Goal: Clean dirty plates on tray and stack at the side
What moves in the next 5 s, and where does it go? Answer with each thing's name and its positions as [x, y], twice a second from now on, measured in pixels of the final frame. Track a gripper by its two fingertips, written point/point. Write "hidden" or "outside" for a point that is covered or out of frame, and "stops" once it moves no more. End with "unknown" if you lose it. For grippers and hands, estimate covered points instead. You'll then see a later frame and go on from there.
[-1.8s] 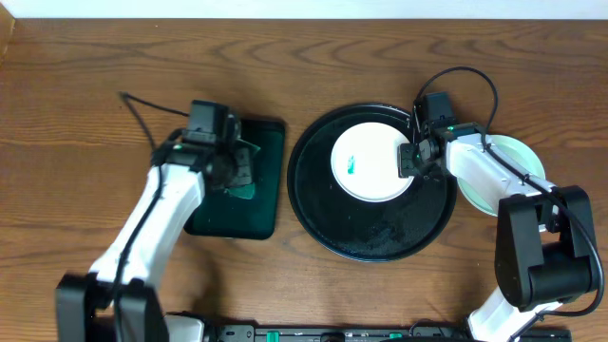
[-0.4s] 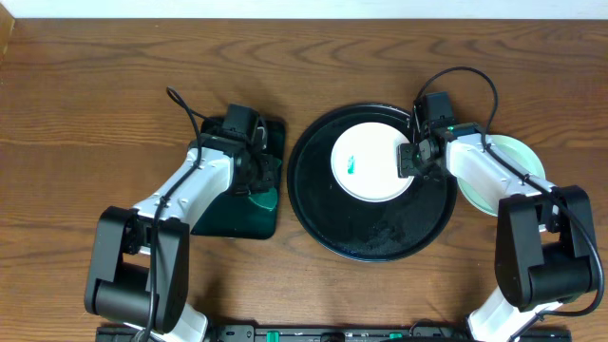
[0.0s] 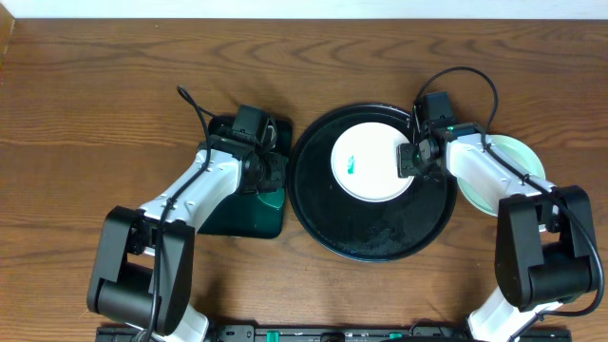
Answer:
green sponge: [273, 183] [264, 175] [249, 179] [249, 179] [249, 179] [246, 178] [243, 160] [229, 152] [235, 161] [250, 154] [298, 152]
white plate: [372, 161] [372, 161] [362, 168] [361, 169] [357, 171] [355, 178] stops
robot's left gripper: [274, 181]/[276, 181] [264, 172]/[266, 172] [249, 176]/[252, 176] [248, 176]/[250, 176] [248, 176]/[250, 176] [245, 175]/[247, 175] [238, 151]/[240, 150] [227, 145]/[229, 145] [233, 155]/[235, 155] [241, 146]/[244, 146] [305, 149]/[308, 149]
robot's right gripper: [401, 166]/[426, 166] [411, 169]/[417, 169] [401, 177]/[402, 177] [391, 167]/[404, 168] [397, 169]/[397, 169] stops

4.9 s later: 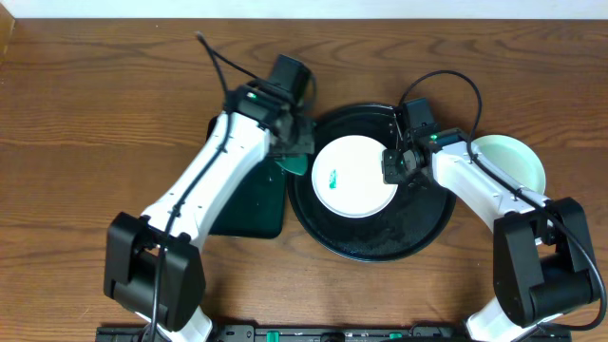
green sponge: [295, 151] [310, 153] [324, 156] [334, 160] [321, 164] [322, 173] [324, 175] [325, 177] [326, 178] stops
white plate: [355, 176] [351, 177] [346, 179] stops
robot's left gripper: [295, 145]/[297, 145] [328, 162]/[330, 162] [332, 156]/[334, 156] [331, 154]/[334, 154] [317, 160]/[319, 160] [318, 170]/[320, 170] [318, 175]/[320, 175] [320, 176]/[322, 176] [321, 177]/[323, 177] [321, 177]/[323, 177] [335, 184]/[337, 184]
robot's right gripper: [396, 172]/[396, 172] [394, 176]/[394, 176] [383, 181]/[383, 181] stops

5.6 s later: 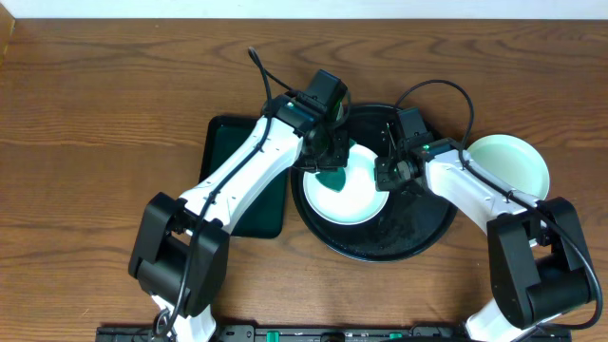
green sponge: [336, 166] [333, 171] [331, 176] [328, 181] [337, 187] [333, 185] [331, 188] [333, 184] stops
robot's left gripper: [334, 163]/[336, 163] [321, 177]/[323, 177] [324, 182]/[326, 182] [327, 182]/[329, 182] [344, 186]/[346, 186] [324, 180]/[326, 180] [326, 187]/[328, 187] [350, 194]/[352, 194] [353, 182]/[355, 182] [329, 172]/[331, 172] [331, 180]/[333, 180]

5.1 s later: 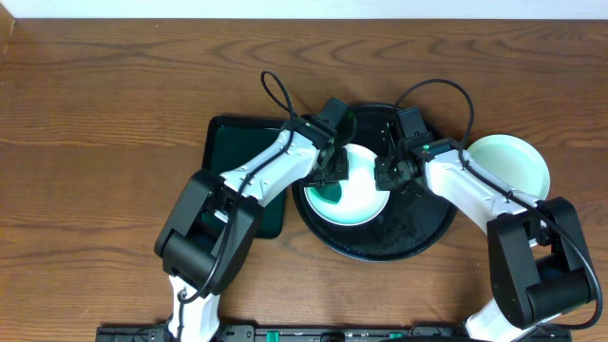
green sponge: [334, 181] [353, 190] [352, 186] [336, 183] [338, 193] [350, 193] [344, 181] [344, 183] [348, 191] [344, 186] [337, 179]
robot's left gripper: [332, 180]/[334, 180] [355, 192]/[357, 192] [351, 187]/[353, 187] [327, 178]/[329, 178] [329, 190]/[331, 190] [364, 204]/[366, 204] [342, 169]/[344, 169] [333, 182]/[335, 182] [344, 190]/[346, 189] [355, 174]/[357, 174] [330, 171]/[332, 171]

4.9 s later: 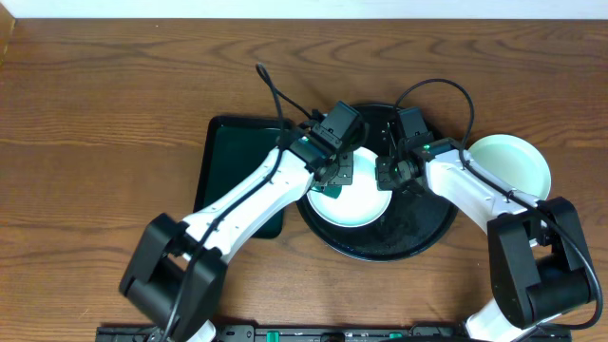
green sponge: [338, 178] [335, 187] [340, 189] [320, 176] [245, 167] [236, 172] [238, 180] stops
robot's left gripper: [331, 170]/[333, 170] [329, 183]/[331, 183] [345, 195]/[347, 195] [319, 168]/[321, 168] [238, 161]/[240, 161] [233, 168]/[235, 168] [234, 176]/[237, 175] [223, 178]/[247, 174] [169, 134]/[204, 121] [164, 136]/[199, 121] [163, 136]/[199, 121]
robot's right gripper: [387, 177]/[387, 177] [387, 177]/[387, 177] [387, 177]/[387, 177] [387, 177]/[387, 177] [387, 177]/[387, 177] [387, 177]/[387, 177] [387, 177]/[387, 177] [386, 178]/[387, 178] [375, 178]/[390, 178] stops

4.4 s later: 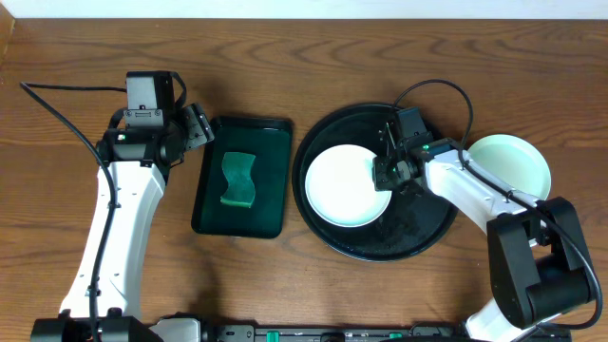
robot's left gripper: [164, 136]/[199, 121] [163, 136]/[199, 121] [163, 136]/[199, 121] [163, 136]/[199, 121] [163, 136]/[199, 121] [163, 136]/[199, 121] [163, 136]/[199, 121] [163, 136]/[199, 121] [163, 136]/[199, 121] [163, 136]/[199, 121] [133, 134]/[169, 117]
robot's right gripper: [374, 178]/[392, 178] [375, 179]/[393, 179] [377, 180]/[395, 180] [387, 179]/[387, 179] [387, 179]/[387, 179] [394, 181]/[394, 181] stops

